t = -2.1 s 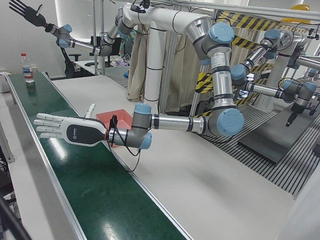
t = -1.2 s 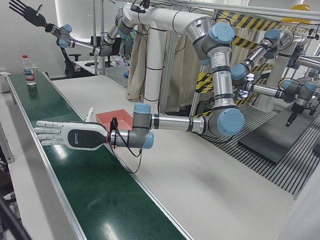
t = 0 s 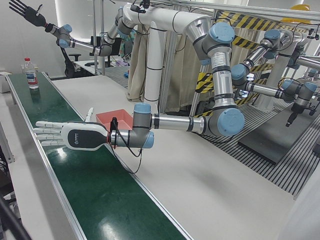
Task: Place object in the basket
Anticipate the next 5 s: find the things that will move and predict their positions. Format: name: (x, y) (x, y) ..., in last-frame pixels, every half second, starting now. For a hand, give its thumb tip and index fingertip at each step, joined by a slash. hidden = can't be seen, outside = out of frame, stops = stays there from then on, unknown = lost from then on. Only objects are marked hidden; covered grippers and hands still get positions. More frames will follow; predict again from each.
clear water bottle with red cap: (31, 74) (32, 76) (33, 77) (34, 79) (35, 80) (36, 81) (38, 83) (39, 85) (40, 86) (41, 88) (43, 90)

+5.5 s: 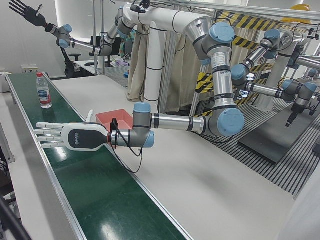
clear water bottle with red cap: (44, 91) (45, 94) (47, 96) (48, 98) (50, 100) (51, 102) (53, 104) (54, 107) (56, 109) (58, 112) (60, 115)
right robot hand (white): (92, 110)/(37, 125) (92, 113)/(37, 128) (91, 114)/(37, 131) (91, 115)/(37, 131) (91, 114)/(36, 130) (91, 113)/(36, 129) (90, 112)/(35, 127) (89, 111)/(35, 125) (87, 110)/(34, 123) (86, 109)/(34, 122) (86, 107)/(35, 121)

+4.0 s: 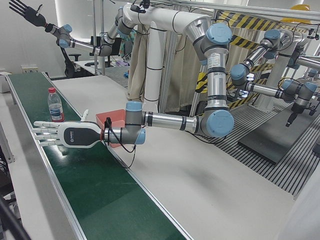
clear water bottle with red cap: (56, 109) (58, 112) (60, 114) (62, 117) (64, 121) (66, 123) (70, 124) (73, 116) (77, 99) (84, 95) (92, 95)
right robot hand (white): (87, 110)/(34, 124) (86, 109)/(34, 122) (86, 107)/(35, 121) (85, 107)/(35, 120) (83, 107)/(33, 120) (83, 108)/(39, 120) (82, 109)/(47, 119) (84, 101)/(54, 109) (87, 86)/(58, 92) (94, 83)/(67, 88) (102, 83)/(77, 88)

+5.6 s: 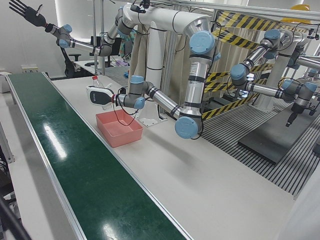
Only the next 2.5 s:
clear water bottle with red cap: (102, 94) (104, 108) (111, 120) (120, 132) stops
right robot hand (white): (111, 83)/(88, 88) (114, 82)/(86, 88) (114, 79)/(86, 86) (113, 75)/(85, 84) (113, 74)/(83, 84) (113, 74)/(82, 84)

